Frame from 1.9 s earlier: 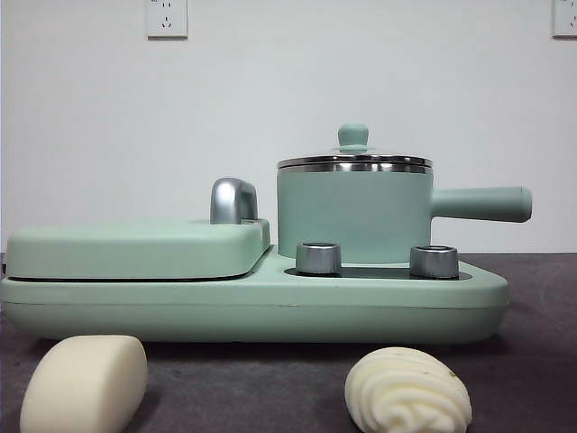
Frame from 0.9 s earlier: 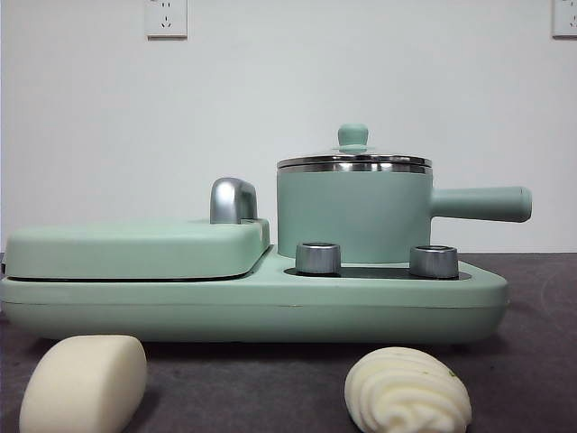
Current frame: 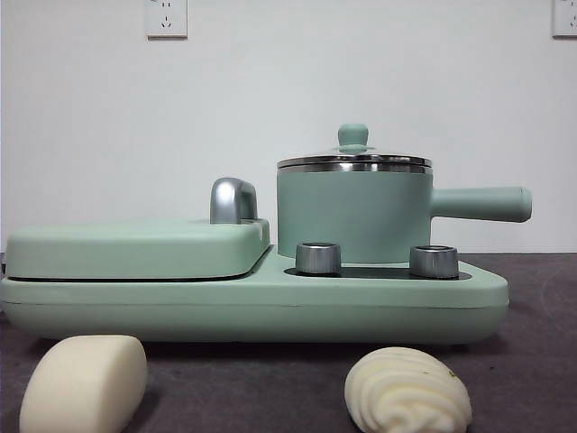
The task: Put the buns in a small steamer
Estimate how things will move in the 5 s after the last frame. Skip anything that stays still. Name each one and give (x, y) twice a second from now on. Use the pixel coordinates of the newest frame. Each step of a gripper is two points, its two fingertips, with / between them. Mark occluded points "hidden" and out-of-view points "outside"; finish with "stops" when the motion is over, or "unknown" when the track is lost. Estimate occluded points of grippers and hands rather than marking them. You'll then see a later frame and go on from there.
left gripper: outside outside outside (142, 0)/(122, 3) (178, 10)/(158, 23) (266, 46)/(242, 62) (347, 77)/(318, 90) (377, 117)/(346, 127) (375, 136)/(350, 142) (372, 139)/(353, 143) (367, 129)/(349, 133)

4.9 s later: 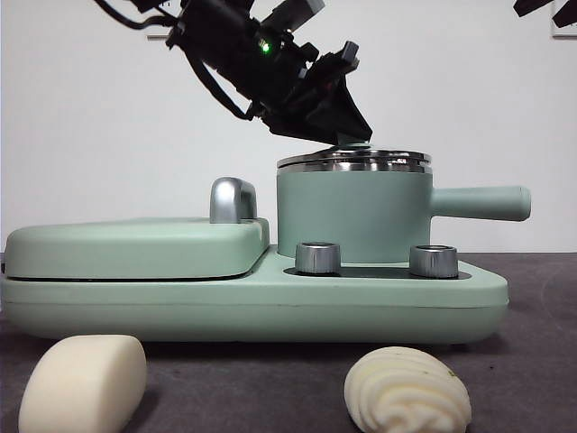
glass pot lid with green knob: (353, 149) (341, 126) (265, 90) (186, 64) (111, 70) (98, 67) (96, 64) (92, 64) stops
smooth white bun: (85, 388) (85, 388) (85, 388) (85, 388) (85, 388) (85, 388) (85, 388) (85, 388) (84, 389) (87, 377) (129, 230)
left gripper: (370, 138)/(352, 143) (359, 105)/(341, 110) (283, 63)/(265, 71) (205, 33)/(187, 42) (133, 36)/(118, 48) (121, 32)/(106, 44) (119, 29)/(104, 41) (114, 29)/(100, 41) stops
right gripper: (517, 13)/(555, 23) (516, 13)/(555, 23) (511, 11)/(550, 22) (493, 7)/(529, 22) (409, 7)/(440, 34) (254, 95)/(297, 117) (99, 224)/(176, 215) (38, 350)/(126, 312) (40, 421)/(113, 373) (57, 392)/(121, 356) (103, 221)/(177, 223)

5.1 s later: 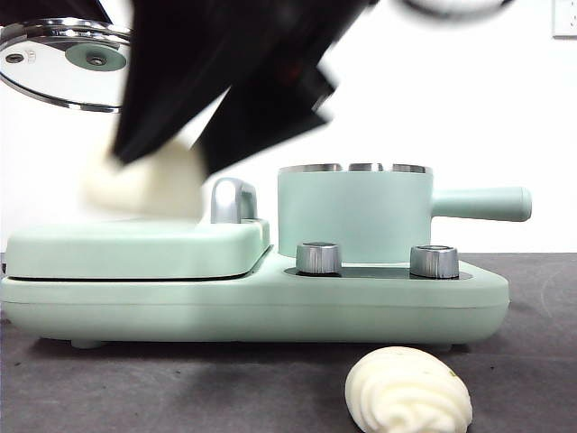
smooth white bun: (146, 170) (301, 79) (331, 121) (331, 189) (332, 209) hidden hidden hidden hidden hidden hidden
swirled white bun: (408, 395) (408, 395) (408, 395) (408, 395) (408, 395) (408, 395) (408, 395) (408, 395) (408, 395) (408, 395) (415, 357)
right gripper: (120, 159)/(197, 173) (283, 64)/(337, 80) (316, 109)/(358, 119) (316, 182)/(355, 188) (316, 170)/(367, 177) (344, 19)/(397, 38) (376, 16)/(428, 25) (408, 145)/(441, 166) (408, 288)/(445, 285) (388, 392)/(434, 367) (388, 389)/(436, 358)

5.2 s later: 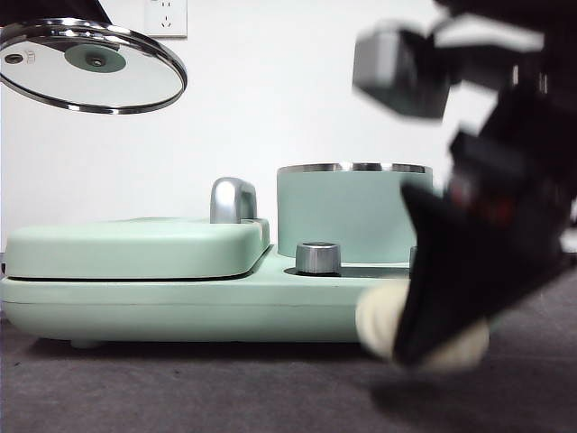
glass pot lid with green knob: (91, 65) (91, 65) (91, 65) (91, 65) (90, 66) (88, 69) (89, 69) (112, 66) (185, 78) (284, 108) (330, 122)
swirled white bun: (422, 325) (422, 62) (396, 73) (376, 144) hidden hidden hidden hidden hidden hidden hidden
left gripper: (114, 30)/(99, 42) (114, 30)/(99, 42) (114, 30)/(99, 42) (114, 30)/(99, 42) (113, 31)/(98, 44) (111, 33)/(97, 46) (112, 34)/(98, 46) (135, 31)/(121, 43) (206, 46)/(189, 56) (302, 81)/(283, 91) (347, 101)/(329, 109)
right gripper: (404, 361)/(446, 332) (398, 79)/(436, 102) (376, 87)/(412, 98) (355, 173)/(395, 177) (346, 139)/(394, 147) (340, 48)/(393, 66) (359, 44)/(414, 63) (453, 78)/(505, 89) (536, 51)/(575, 61) (551, 36)/(575, 47) (553, 34)/(575, 45)

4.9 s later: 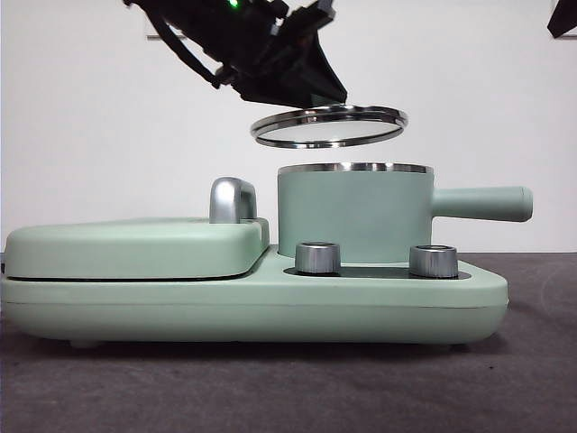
glass pot lid with green knob: (328, 119) (344, 141) (357, 140) (355, 148) stops
left gripper: (345, 97)/(327, 106) (361, 129)/(343, 134) (375, 126)/(357, 134) (373, 134)/(355, 140) (374, 139)/(356, 144) (378, 141)/(343, 146) (349, 105)/(315, 118) (239, 65)/(203, 87) (136, 68)/(98, 91) (82, 70)/(43, 92) (77, 63)/(48, 82)
right gripper: (553, 34)/(575, 45) (553, 34)/(575, 45) (553, 34)/(575, 45) (553, 34)/(575, 45) (553, 34)/(575, 45) (553, 35)/(575, 46) (553, 35)/(575, 46) (511, 41)/(566, 53) (434, 53)/(496, 66) (382, 61)/(441, 75) (386, 52)/(428, 64)

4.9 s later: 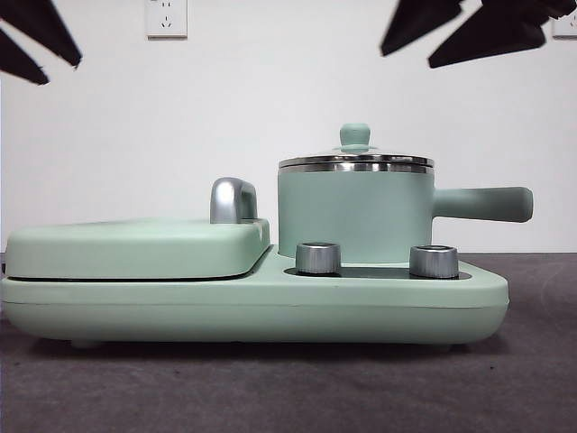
left gripper: (78, 62)/(47, 82) (63, 70)/(57, 78) (53, 75)/(47, 82) (14, 92)/(8, 100) outside outside outside outside outside outside outside
right gripper: (383, 51)/(431, 64) (404, 59)/(410, 63) (404, 59)/(410, 62) (404, 59)/(410, 62) (404, 58)/(410, 62) (404, 58)/(410, 61) (405, 57)/(411, 61) (465, 51)/(471, 56) outside outside outside

